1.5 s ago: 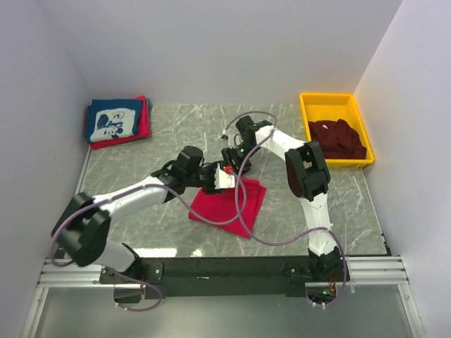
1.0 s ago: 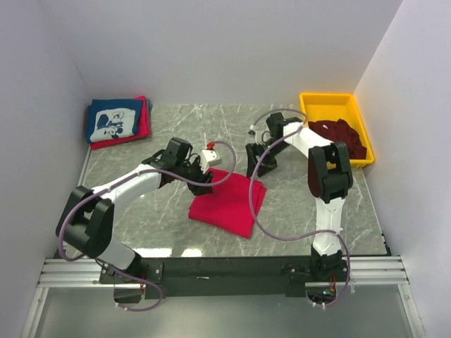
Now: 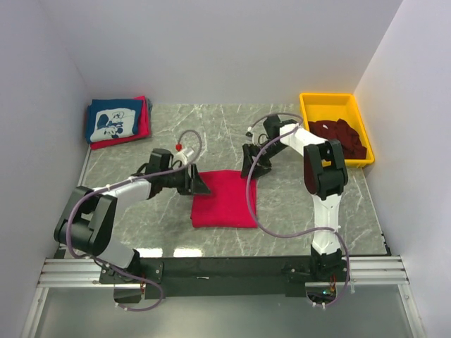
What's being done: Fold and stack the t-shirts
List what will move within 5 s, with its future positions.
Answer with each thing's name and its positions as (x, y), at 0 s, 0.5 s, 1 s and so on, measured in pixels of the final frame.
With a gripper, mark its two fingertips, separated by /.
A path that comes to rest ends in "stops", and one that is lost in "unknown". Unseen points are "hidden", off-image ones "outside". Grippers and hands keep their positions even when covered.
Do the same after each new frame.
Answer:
robot's left gripper: (205, 193)/(211, 192) (205, 180)/(211, 179) (205, 184)/(211, 182) (205, 183)/(211, 181) (203, 182)/(210, 179) (203, 181)/(210, 178) (202, 175)/(209, 173) (193, 178)/(201, 175) (194, 182)/(202, 179) (197, 181)/(202, 178) (201, 178)/(201, 178)
robot's right gripper: (241, 177)/(251, 179) (241, 170)/(250, 171) (241, 173)/(250, 173) (246, 176)/(246, 176) (251, 174)/(251, 174) (254, 177)/(254, 177) (250, 173)/(256, 172) (250, 179)/(255, 180) stops

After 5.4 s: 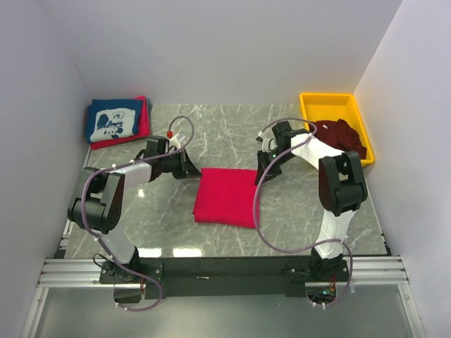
red folded t-shirt: (228, 197) (230, 196) (231, 193) (232, 192) (232, 191) (232, 190) stops
robot's left gripper: (202, 175)/(202, 175) (203, 176)/(203, 176) (196, 166)/(200, 166) (219, 208)/(219, 208) (220, 210)/(220, 210) (219, 171)/(219, 171) (216, 162)/(216, 162) (183, 148)/(191, 144) (149, 162)/(161, 154) (148, 176)/(161, 165) (152, 185)/(163, 172)
robot's right gripper: (256, 184)/(256, 184) (258, 183)/(258, 183) (257, 165)/(265, 166) (232, 212)/(232, 212) (239, 211)/(239, 211) (244, 164)/(244, 164) (246, 163)/(246, 163) (249, 137)/(256, 138) (203, 201)/(207, 193) (202, 216)/(205, 209) (204, 211)/(204, 211)

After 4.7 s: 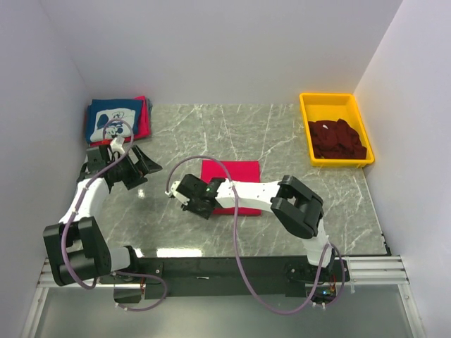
red folded t-shirt: (230, 187) (230, 187) (229, 189) (226, 190) (224, 192) (209, 181) (174, 141) (157, 119) (154, 109) (151, 103) (136, 102)
robot's left gripper: (147, 179)/(161, 168) (163, 189)/(173, 175) (191, 192)/(202, 178) (203, 187)/(209, 177) (208, 183)/(211, 179) (195, 172)/(195, 171) (167, 128)/(168, 128) (152, 100)/(153, 100) (151, 95)/(152, 95) (149, 87)/(149, 87) (130, 88)/(130, 88)
robot's right gripper: (203, 215)/(205, 211) (206, 206)/(206, 206) (204, 203)/(204, 203) (200, 200)/(200, 200) (194, 197)/(194, 197) (196, 192)/(208, 180) (220, 165)/(234, 156) (221, 169)/(236, 159) stops

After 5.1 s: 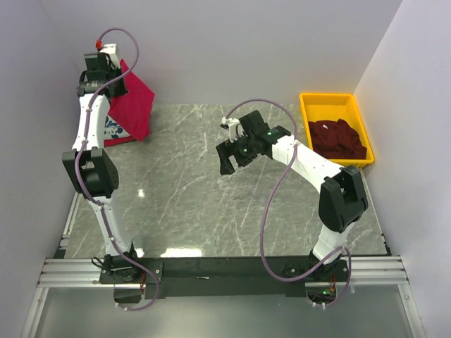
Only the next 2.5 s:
red folded t-shirt: (131, 103) (127, 109) (124, 113) (118, 116) stops
robot's left gripper: (125, 88)/(125, 88) (114, 95)/(114, 95) (101, 99)/(102, 99) (84, 98)/(107, 96) (112, 82)/(135, 83) (156, 170)/(175, 173)
robot's right gripper: (222, 173)/(236, 163) (222, 173)/(236, 164) (222, 173)/(237, 164) (225, 171)/(241, 162) (254, 147)/(272, 141) (273, 178)/(292, 174)

